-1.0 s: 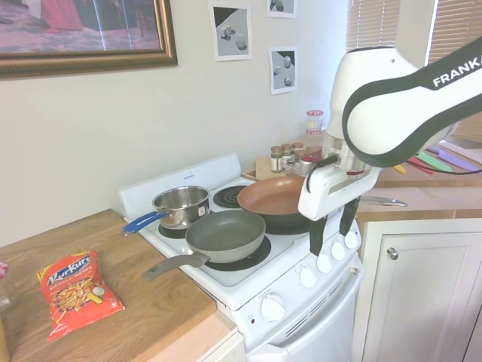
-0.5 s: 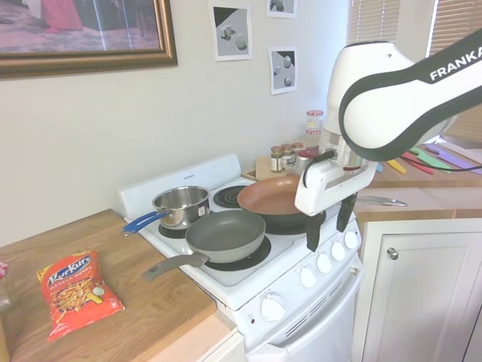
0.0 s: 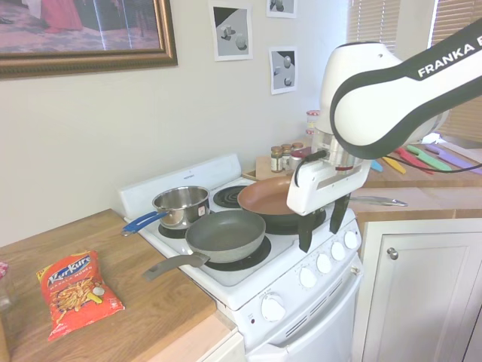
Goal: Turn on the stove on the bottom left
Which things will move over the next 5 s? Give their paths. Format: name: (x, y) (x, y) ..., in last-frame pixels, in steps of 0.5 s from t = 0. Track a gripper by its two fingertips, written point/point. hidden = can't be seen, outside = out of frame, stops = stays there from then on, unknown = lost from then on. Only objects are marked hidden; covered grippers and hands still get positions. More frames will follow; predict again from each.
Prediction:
gripper: (322, 233)/(298, 249) (316, 234)/(292, 249) (306, 240)/(291, 247) (297, 244)/(294, 245) (301, 254)/(301, 254) (306, 263)/(306, 263) (306, 267)/(306, 267) (304, 269)/(304, 269) (302, 272)/(302, 272) (300, 273)/(300, 273) (295, 280)/(295, 280)

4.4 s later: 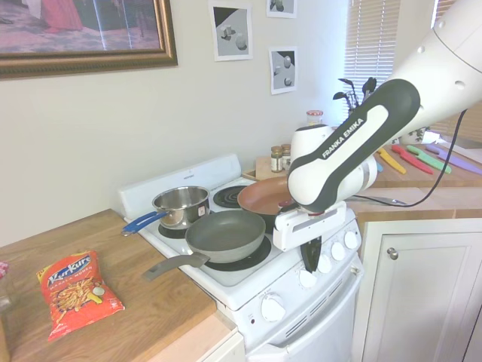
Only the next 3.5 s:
gripper: (301, 273)/(301, 273) (294, 279)/(294, 279) (297, 286)/(297, 286) (300, 290)/(300, 290) (300, 291)/(300, 291) (300, 287)/(300, 287) (314, 292)/(314, 292) (317, 296)/(317, 296)

